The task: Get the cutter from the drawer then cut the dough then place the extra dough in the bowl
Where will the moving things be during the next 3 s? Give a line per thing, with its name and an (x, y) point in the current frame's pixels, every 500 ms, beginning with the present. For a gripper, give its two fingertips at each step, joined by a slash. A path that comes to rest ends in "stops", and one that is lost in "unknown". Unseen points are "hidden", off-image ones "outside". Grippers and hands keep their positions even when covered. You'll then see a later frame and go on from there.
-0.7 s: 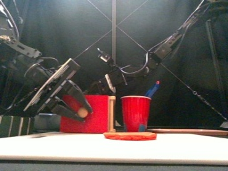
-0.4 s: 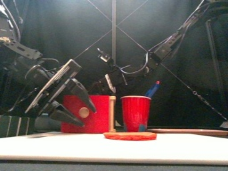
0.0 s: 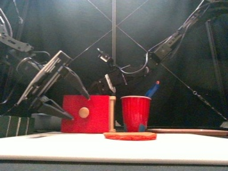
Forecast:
left gripper: (89, 99)/(73, 119) (78, 73)/(71, 91) (67, 47)/(69, 62) (65, 43)/(68, 58) (65, 44)/(68, 59) (64, 47)/(67, 61) (65, 50)/(66, 64)
right gripper: (83, 99)/(85, 98) (88, 90)/(90, 90) (92, 82)/(95, 82) (92, 94)/(97, 94) (90, 101)/(95, 101) (89, 98)/(92, 99) (110, 69)/(112, 70)

